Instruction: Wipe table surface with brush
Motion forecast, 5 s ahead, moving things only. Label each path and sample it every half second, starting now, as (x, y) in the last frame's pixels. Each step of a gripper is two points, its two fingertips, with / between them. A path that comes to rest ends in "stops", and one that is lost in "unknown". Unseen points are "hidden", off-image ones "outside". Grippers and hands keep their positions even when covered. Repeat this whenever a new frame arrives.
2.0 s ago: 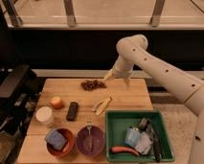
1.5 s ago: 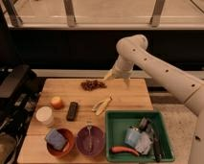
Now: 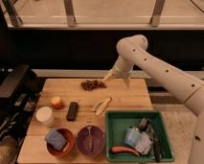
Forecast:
robot's right gripper: (127, 89)/(105, 85) (130, 92)/(107, 88) (142, 110)/(118, 103) (149, 119)/(125, 109) (151, 120)/(126, 110) (161, 130)/(137, 116) (162, 138)/(139, 122) (162, 141)/(139, 124) (162, 142)/(140, 125) (164, 145)/(143, 127) (165, 149)/(144, 132)

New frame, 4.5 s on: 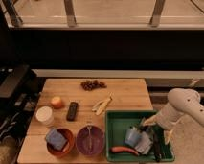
black-handled dish brush: (151, 139) (151, 139) (152, 139) (150, 138) (151, 133) (151, 131) (153, 122) (151, 113) (140, 105) (135, 103) (132, 100)
light blue cup: (133, 137) (133, 137) (133, 137) (133, 137) (133, 137) (133, 137) (135, 137) (136, 138) stops
grey cloth: (143, 144) (143, 144) (144, 145) (143, 144) (143, 143) (146, 145) (149, 146) (151, 148) stops
robot's right gripper: (164, 145)/(143, 127) (165, 149)/(144, 132) (165, 152)/(142, 136) (157, 148)/(146, 140) (151, 141)/(150, 140) (153, 139)/(151, 138) (161, 136)/(159, 135) (154, 121)/(153, 120) (141, 112)/(139, 111) (139, 111)/(138, 111) (135, 106)/(134, 106)

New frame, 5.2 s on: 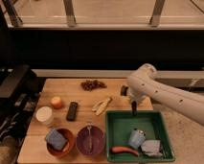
black-handled dish brush: (130, 99) (128, 99) (127, 98) (124, 96) (125, 98) (131, 100) (124, 99) (118, 98) (121, 98) (129, 96) (134, 95)
robot's right gripper: (134, 105)/(132, 105) (131, 104)/(130, 104) (130, 103)/(129, 103) (128, 101)/(126, 101) (128, 104)/(127, 104) (137, 106)/(136, 106) (133, 100)/(132, 100) (120, 103)/(119, 103) (126, 107)/(125, 107) (139, 105)/(138, 105) (133, 98)/(131, 98)

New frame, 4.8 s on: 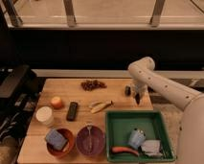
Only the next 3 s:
black-handled dish brush: (134, 94) (134, 97) (134, 100) (134, 99) (130, 95) (126, 97) (127, 101)
robot's right gripper: (137, 99)/(136, 99) (126, 99)/(125, 99) (130, 108)/(129, 108) (139, 107)/(137, 107) (134, 99)/(133, 99) (127, 102)/(126, 102) (135, 107)/(134, 107)

